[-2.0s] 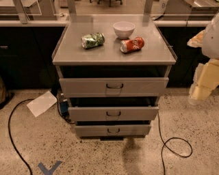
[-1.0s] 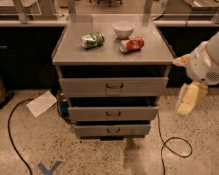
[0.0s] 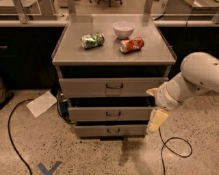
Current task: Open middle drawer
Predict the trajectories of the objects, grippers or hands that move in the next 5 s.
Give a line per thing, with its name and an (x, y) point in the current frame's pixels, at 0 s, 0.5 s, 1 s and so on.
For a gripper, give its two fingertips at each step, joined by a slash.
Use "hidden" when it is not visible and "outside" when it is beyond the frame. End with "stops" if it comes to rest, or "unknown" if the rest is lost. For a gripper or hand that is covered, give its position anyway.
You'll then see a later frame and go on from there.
robot gripper: (147, 92)/(150, 132) (146, 100)/(147, 137) (144, 103)/(146, 140) (138, 104)/(139, 139) (132, 105)/(132, 139) (127, 107)/(126, 139) (125, 108)/(124, 138) (125, 107)/(123, 137) (125, 106)/(122, 134) (125, 104)/(121, 132) (125, 104)/(120, 132)

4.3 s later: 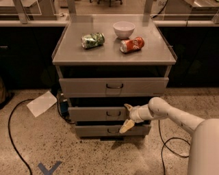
gray drawer with metal handle: (113, 109) (113, 109) (113, 109) (113, 109) (113, 110) (113, 111) (113, 111) (113, 112) (113, 115) (113, 118) (114, 121)
robot gripper: (125, 105)/(121, 132) (125, 104)/(121, 132) (124, 104)/(120, 132) (124, 104)/(120, 132) (125, 104)/(120, 132) (125, 106)/(120, 133) (125, 107)/(120, 133) (124, 108)/(120, 135) (124, 111)/(120, 137) (124, 117)/(121, 144) (124, 122)/(123, 150)

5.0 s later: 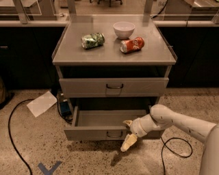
gray drawer with metal handle: (114, 121) (114, 122) (114, 125) (114, 127) (114, 130) (114, 132) (114, 133) (114, 136) (115, 139) (115, 140) (115, 141)
robot gripper: (124, 122)/(123, 150) (124, 123)/(123, 153) (124, 128)/(124, 159) (123, 133)/(125, 165) (122, 138)/(126, 170) (122, 142)/(127, 174) (121, 144)/(128, 174) (122, 149)/(131, 174) (122, 153)/(132, 174) (121, 155)/(133, 174) (124, 160)/(136, 174)

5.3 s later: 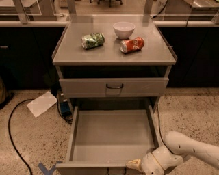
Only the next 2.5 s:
robot gripper: (126, 165)/(139, 174) (125, 161)/(138, 174) (125, 157)/(137, 174) (123, 158)/(135, 174) (124, 161)/(137, 174) (125, 163)/(138, 174)

